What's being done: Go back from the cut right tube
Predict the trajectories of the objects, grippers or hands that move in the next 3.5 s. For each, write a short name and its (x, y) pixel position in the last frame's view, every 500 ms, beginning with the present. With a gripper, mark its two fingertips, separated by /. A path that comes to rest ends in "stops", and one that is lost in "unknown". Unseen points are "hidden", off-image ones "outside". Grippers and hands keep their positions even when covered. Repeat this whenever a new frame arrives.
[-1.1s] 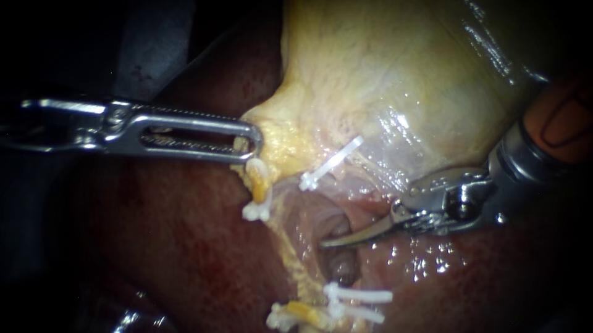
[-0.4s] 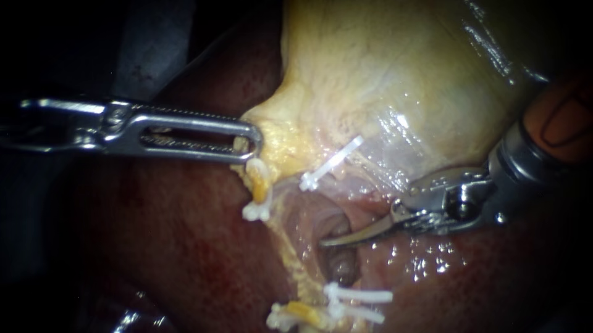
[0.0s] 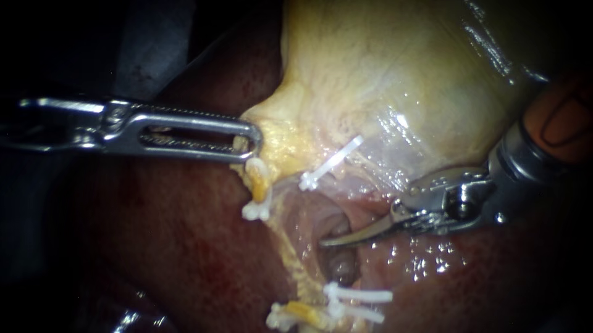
right gripper: (321, 242)/(322, 244) (323, 246)/(324, 248) (353, 244)/(354, 246) (398, 223)/(399, 225) (443, 201)/(444, 204) (450, 182)/(456, 196) (431, 157)/(459, 217) (430, 157)/(462, 220)

